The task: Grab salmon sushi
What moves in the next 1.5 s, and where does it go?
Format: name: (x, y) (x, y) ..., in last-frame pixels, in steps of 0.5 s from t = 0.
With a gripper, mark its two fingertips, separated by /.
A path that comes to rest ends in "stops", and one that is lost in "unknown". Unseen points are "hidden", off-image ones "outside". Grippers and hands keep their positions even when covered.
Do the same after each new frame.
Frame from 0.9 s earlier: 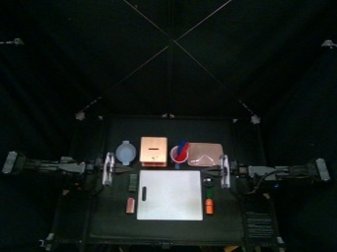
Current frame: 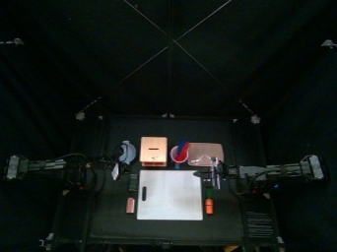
left gripper: (130, 173)/(130, 171) (122, 176)/(123, 172) (125, 194)/(127, 187) (129, 204)/(132, 196)
right gripper: (194, 174)/(194, 173) (192, 172)/(192, 171) (194, 169)/(194, 168) (199, 167)/(199, 166)

